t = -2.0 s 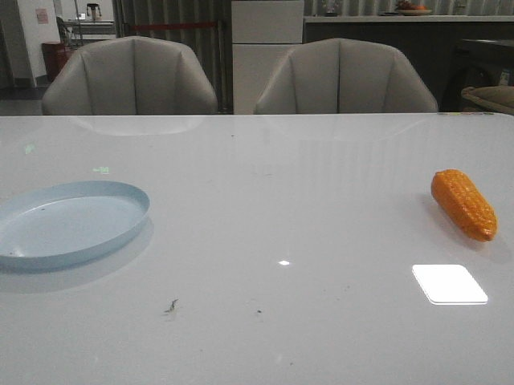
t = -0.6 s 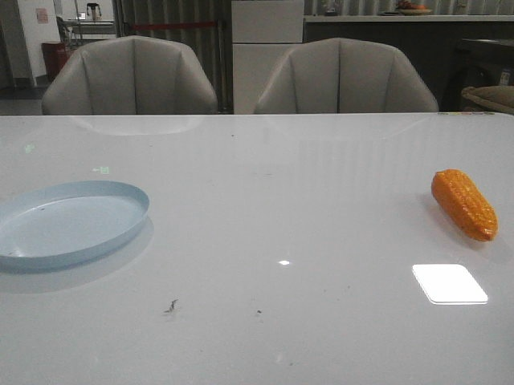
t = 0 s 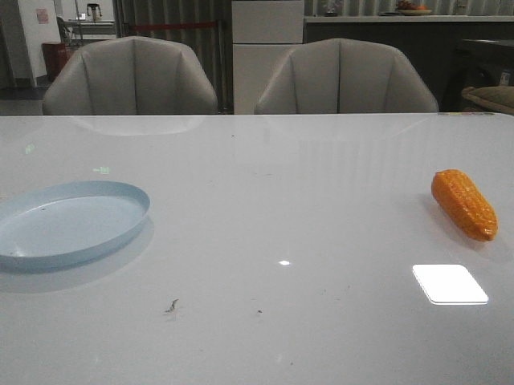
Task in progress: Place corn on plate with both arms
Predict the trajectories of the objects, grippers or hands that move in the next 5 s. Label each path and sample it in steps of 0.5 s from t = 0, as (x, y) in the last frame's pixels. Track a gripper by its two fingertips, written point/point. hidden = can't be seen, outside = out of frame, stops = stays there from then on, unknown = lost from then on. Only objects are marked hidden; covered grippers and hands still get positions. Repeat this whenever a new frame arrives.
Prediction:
light blue plate: (65, 223) (65, 223) (65, 223) (65, 223) (65, 223) (85, 203) (137, 110) (251, 138) (267, 206) (267, 212) (267, 215)
robot's left gripper: outside outside outside outside outside/(10, 232) outside/(1, 220) (70, 100)/(79, 96) (178, 126)/(187, 122) (200, 195)/(209, 192) (192, 163)/(215, 157) outside

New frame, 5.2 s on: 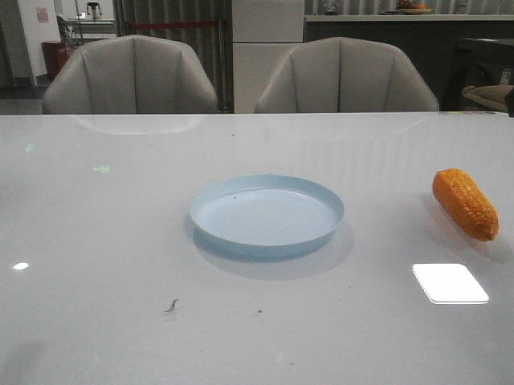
orange corn cob: (464, 205) (464, 204) (460, 199) (429, 165) (347, 112) (317, 150) (287, 189) (276, 203) stops
robot's right gripper: outside (439, 146)/(492, 153) (425, 211)/(474, 217) (412, 172)/(448, 174) (297, 122)/(329, 121) (245, 199)/(278, 193) (237, 164)/(279, 160) outside outside outside outside

